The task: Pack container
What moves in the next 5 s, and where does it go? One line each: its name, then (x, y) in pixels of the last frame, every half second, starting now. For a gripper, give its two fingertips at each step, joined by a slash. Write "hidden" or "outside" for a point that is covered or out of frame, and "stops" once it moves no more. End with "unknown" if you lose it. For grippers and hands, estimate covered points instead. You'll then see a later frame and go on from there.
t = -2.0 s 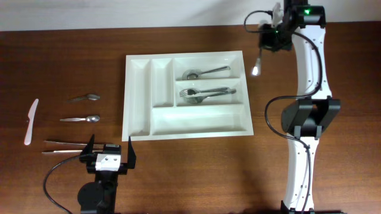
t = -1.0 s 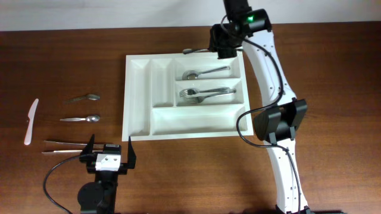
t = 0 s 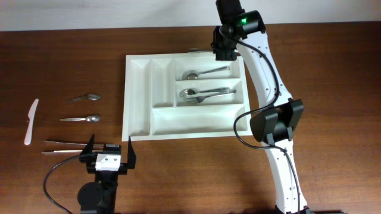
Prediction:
large metal spoon: (216, 51) (215, 65) (208, 73) stops
robot's right gripper: (217, 52)/(217, 52) (216, 66)/(216, 66) (212, 60)/(213, 69) (211, 41)/(219, 64) (256, 20)/(282, 33) (275, 39)/(305, 41) (285, 102)/(318, 101) (291, 126)/(321, 126) (291, 117)/(320, 115) (301, 111)/(335, 109) (305, 115)/(340, 114)

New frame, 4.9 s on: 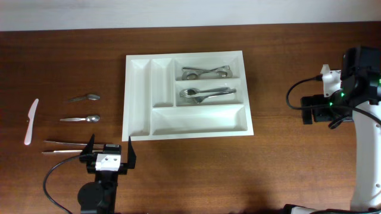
robot's left gripper: (95, 135)/(128, 137) (95, 135)/(128, 137) (95, 135)/(128, 137) (96, 135)/(130, 137) (80, 137)/(116, 136) (76, 97)/(112, 97) (62, 94)/(96, 86) (52, 128)/(62, 95) (62, 159)/(59, 127) (70, 152)/(70, 123) (69, 149)/(76, 121)
robot's right gripper: (304, 115)/(340, 114) (326, 114)/(363, 119) (330, 113)/(367, 119) stops

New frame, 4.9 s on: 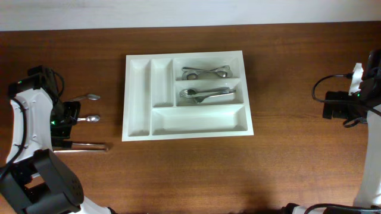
robot's left gripper: (69, 148)/(75, 121) (61, 161)/(66, 132) (59, 163)/(63, 134) (67, 169)/(69, 142) (65, 162)/(69, 135) (69, 164)/(75, 137) (71, 166)/(76, 140) (70, 167)/(75, 140) (69, 165)/(74, 138) (69, 159)/(74, 133) (71, 163)/(76, 136)

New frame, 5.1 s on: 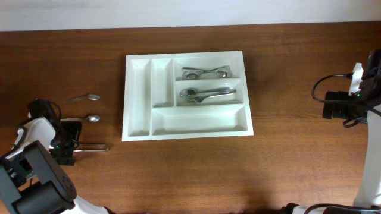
metal tongs: (76, 147) (76, 147) (76, 147) (77, 143) (76, 115) (115, 104) (172, 107) (191, 110) (199, 116) (204, 119) (205, 118)
robot's left gripper: (71, 163)/(76, 136) (72, 160)/(75, 141) (74, 153)/(75, 149) (72, 149)/(73, 146) (58, 108)/(58, 105) (126, 96)/(127, 93) (171, 109)/(171, 106) (188, 108)/(189, 106) (198, 117)/(198, 115) (200, 120)/(201, 117) (201, 117)/(202, 115)

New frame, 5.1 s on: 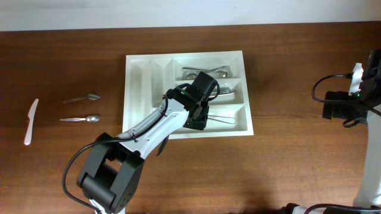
metal tongs: (205, 118) (205, 118) (202, 121) (199, 121) (196, 121) stops
robot's left gripper: (201, 117)/(202, 115) (202, 118)/(202, 115) (199, 121)/(200, 119) (197, 122)/(198, 119) (196, 124)/(198, 115) (200, 120)/(201, 108) (206, 80)/(210, 65) (158, 60)/(184, 53) (120, 78)/(147, 70) (110, 97)/(132, 82) (75, 120)/(73, 90)

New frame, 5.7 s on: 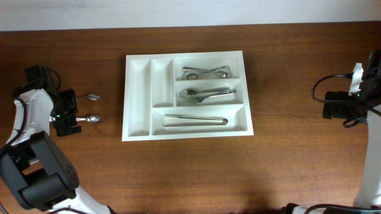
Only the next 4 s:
small metal teaspoon: (81, 119) (80, 123) (79, 128) stops
robot's left gripper: (78, 131)/(73, 105) (79, 143)/(78, 119) (72, 138)/(73, 113) (65, 132)/(74, 107) (68, 135)/(92, 118) (74, 145)/(98, 126) (54, 157)/(71, 130) (77, 151)/(88, 128) (71, 153)/(82, 130)

